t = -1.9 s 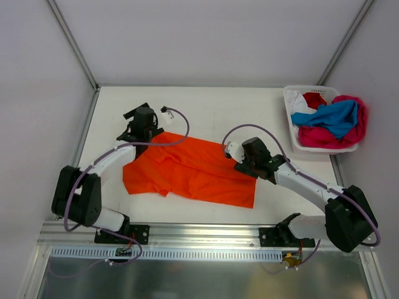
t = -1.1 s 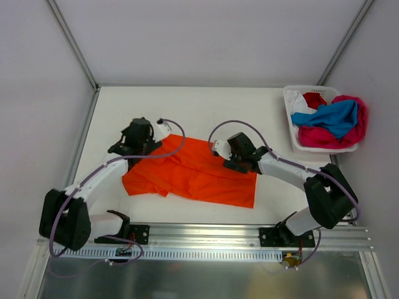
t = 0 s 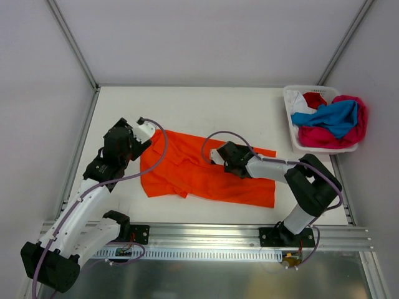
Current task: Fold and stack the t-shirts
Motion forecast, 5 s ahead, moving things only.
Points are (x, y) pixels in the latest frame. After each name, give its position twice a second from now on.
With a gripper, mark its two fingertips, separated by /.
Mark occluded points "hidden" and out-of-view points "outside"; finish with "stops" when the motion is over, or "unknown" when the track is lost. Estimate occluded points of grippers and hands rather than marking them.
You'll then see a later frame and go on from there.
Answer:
robot's left gripper: (118, 129)/(134, 142) (160, 157)/(164, 172) (162, 151)/(166, 165) (166, 153)/(168, 164) (169, 149)/(171, 159) (170, 147)/(173, 157) (172, 154)/(172, 155) (171, 149)/(173, 160) (163, 147)/(168, 160) (142, 143)/(149, 154) (134, 151)/(143, 162)
robot's right gripper: (247, 163)/(249, 149) (248, 133)/(259, 121) (248, 143)/(258, 131) (247, 143)/(258, 131) (247, 143)/(258, 131) (247, 143)/(258, 131) (247, 143)/(258, 131) (247, 143)/(258, 131) (246, 146)/(255, 134) (240, 153)/(249, 140) (243, 171)/(248, 156)

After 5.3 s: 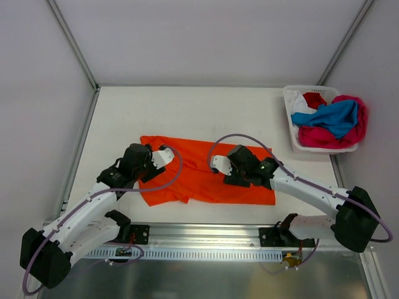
orange t-shirt: (204, 171) (204, 171) (207, 168) (209, 166) (209, 165) (207, 159) (206, 156) stops
robot's left gripper: (142, 156)/(150, 168) (139, 170)/(144, 182) (131, 151)/(137, 162) (151, 150)/(158, 161) (161, 171)/(165, 182) (158, 149)/(161, 159) (151, 138)/(158, 149) (152, 181)/(154, 194) (153, 179)/(154, 190) (157, 175)/(158, 178) (156, 170)/(156, 170)
robot's right gripper: (241, 177)/(244, 162) (241, 182)/(241, 167) (244, 169)/(245, 156) (248, 165)/(250, 151) (247, 164)/(249, 151) (247, 165)/(249, 151) (247, 165)/(250, 152) (243, 178)/(245, 162) (248, 201)/(246, 185) stops

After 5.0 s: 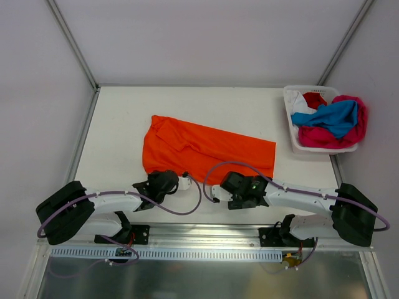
orange t-shirt: (206, 156) (206, 154) (204, 154) (204, 154) (202, 168) (203, 175) (209, 165) (207, 163) (206, 161) stops
robot's left gripper: (156, 170)/(156, 170) (155, 155)/(155, 155) (152, 152)/(152, 152) (151, 155)/(151, 156) (153, 189)/(153, 189) (150, 195)/(150, 196) (146, 166)/(146, 166) (149, 158)/(149, 158) (148, 149)/(148, 150) (150, 150)/(150, 150) (147, 138)/(153, 153)
robot's right gripper: (247, 198)/(246, 183) (248, 201)/(246, 185) (248, 195)/(246, 180) (250, 183)/(250, 183) (249, 195)/(249, 195) (256, 202)/(256, 202) (265, 185)/(265, 185) (262, 165)/(262, 165) (261, 160)/(261, 160) (259, 160)/(259, 160) (257, 166)/(259, 152)

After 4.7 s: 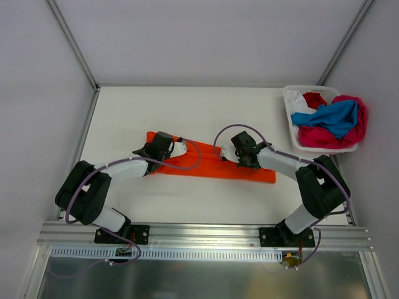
orange t-shirt: (205, 160) (205, 160) (204, 159) (204, 159) (204, 159) (204, 159) (204, 159) (204, 158) (204, 158) (201, 156) (194, 148)
robot's left gripper: (151, 148)/(151, 149) (145, 134)/(152, 152) (137, 121)/(145, 138) (163, 147)/(170, 166) (157, 156)/(162, 173) (157, 152)/(162, 170) (156, 150)/(159, 158) (157, 151)/(157, 153) (156, 141)/(157, 141) (158, 130)/(158, 131) (153, 108)/(158, 124)
robot's right gripper: (258, 160)/(258, 160) (257, 166)/(259, 151) (258, 163)/(261, 148) (253, 162)/(258, 147) (253, 165)/(258, 150) stops

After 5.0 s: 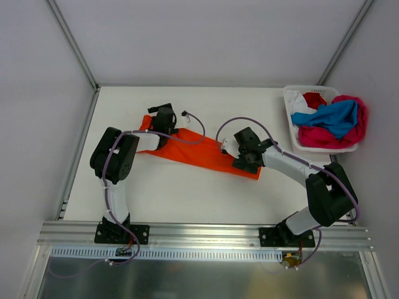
orange t-shirt: (194, 148) (193, 148) (198, 148) (203, 148) stops
robot's left gripper: (153, 107)/(158, 124) (146, 105)/(153, 122) (134, 119)/(143, 136) (128, 136)/(141, 153) (141, 155)/(148, 175) (144, 139)/(150, 158) (144, 140)/(149, 159) (143, 138)/(149, 156) (142, 134)/(146, 153) (139, 149)/(140, 153) (136, 152)/(136, 155)
robot's right gripper: (253, 167)/(258, 152) (251, 169)/(255, 153) (260, 160)/(262, 145) (277, 155)/(279, 140) (270, 154)/(273, 138) (247, 162)/(248, 146) (243, 171)/(246, 155) (240, 165)/(243, 150) (237, 168)/(238, 153) stops

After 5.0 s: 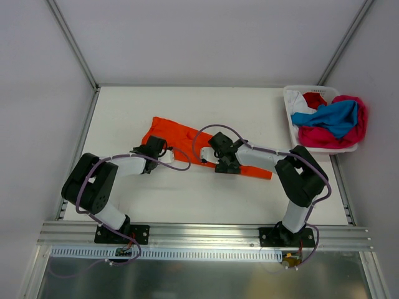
robot's left gripper: (136, 150)/(137, 157) (144, 156)/(146, 165) (142, 156)/(142, 157) (136, 156)/(136, 156) (141, 145)/(146, 161) (145, 139)/(148, 151) (145, 148)/(145, 148) (142, 148)/(142, 149) (130, 132)/(137, 147) (139, 125)/(147, 139) (143, 138)/(146, 147)

